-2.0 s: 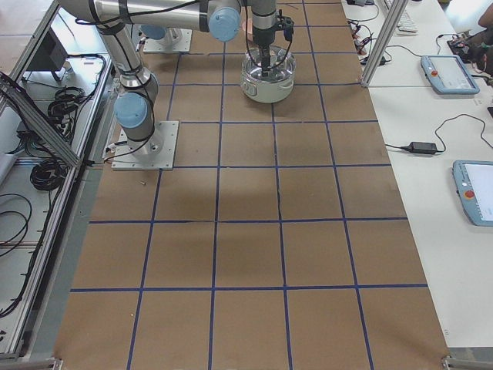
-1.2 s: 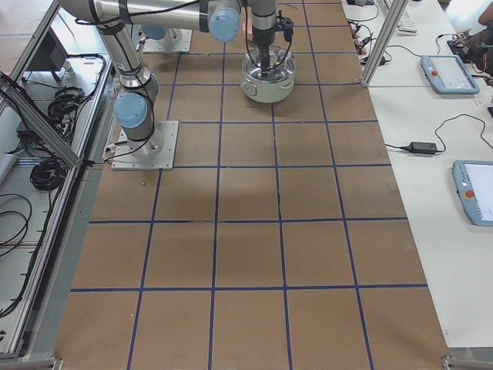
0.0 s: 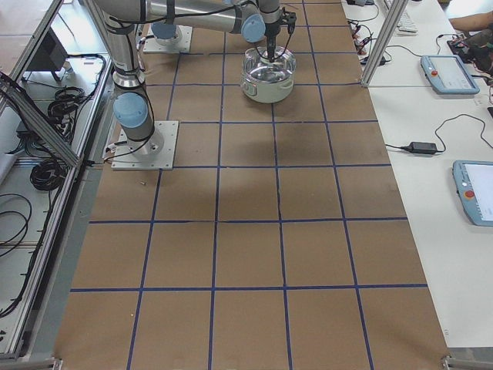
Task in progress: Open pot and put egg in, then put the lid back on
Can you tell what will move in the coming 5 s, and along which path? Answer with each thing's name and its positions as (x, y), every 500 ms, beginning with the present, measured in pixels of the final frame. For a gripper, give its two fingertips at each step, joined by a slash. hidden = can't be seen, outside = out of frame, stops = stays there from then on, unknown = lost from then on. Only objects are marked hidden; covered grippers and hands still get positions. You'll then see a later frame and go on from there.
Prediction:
glass pot lid: (269, 62) (269, 62) (269, 63) (270, 63) (270, 66) (265, 74) (261, 82) (258, 82) stops
robot's left gripper: outside (254, 6)/(254, 14) (253, 20)/(253, 28) (254, 21)/(254, 30) (253, 22)/(253, 31) (253, 23)/(253, 33) (253, 23)/(254, 33) (252, 25)/(253, 35) stops
robot's right gripper: (273, 48)/(272, 63) (271, 48)/(270, 62) (269, 49)/(267, 63) (269, 54)/(269, 62) (274, 56)/(273, 64) (269, 68)/(269, 77) (259, 71)/(260, 80) stops

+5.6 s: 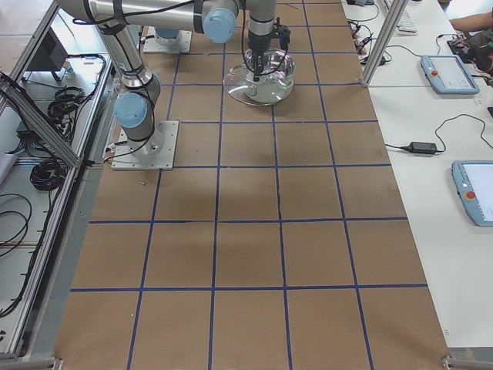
robot's left gripper: (251, 28)/(253, 36) (251, 30)/(253, 38) (251, 34)/(253, 41) (252, 37)/(253, 41) (252, 37)/(253, 40) (256, 30)/(257, 34) (263, 16)/(264, 20) (270, 33)/(270, 37) (267, 65)/(265, 71) (264, 76)/(262, 81) (267, 68)/(263, 77)

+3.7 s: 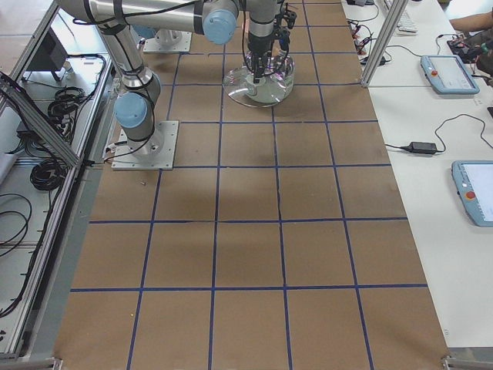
glass pot lid: (256, 86) (256, 86) (256, 86) (257, 85) (260, 74) (263, 63) (265, 55) (265, 57) (266, 59) stops
robot's left gripper: (270, 50)/(269, 55) (265, 72)/(263, 78) (264, 75)/(262, 81) (267, 56)/(263, 67) (260, 9)/(257, 19) outside outside stops
robot's right gripper: (255, 74)/(257, 83) (255, 74)/(257, 83) (255, 74)/(257, 83) (255, 75)/(257, 83) (257, 64)/(257, 73) (263, 51)/(263, 59) (264, 44)/(264, 52) (264, 47)/(264, 55) (265, 49)/(266, 57) stops

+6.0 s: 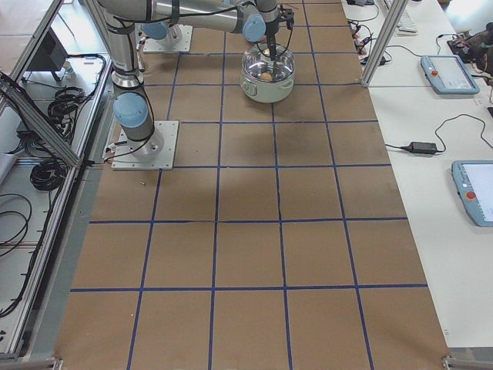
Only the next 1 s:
robot's right gripper: (271, 48)/(273, 61) (275, 58)/(278, 72) (262, 53)/(265, 67)

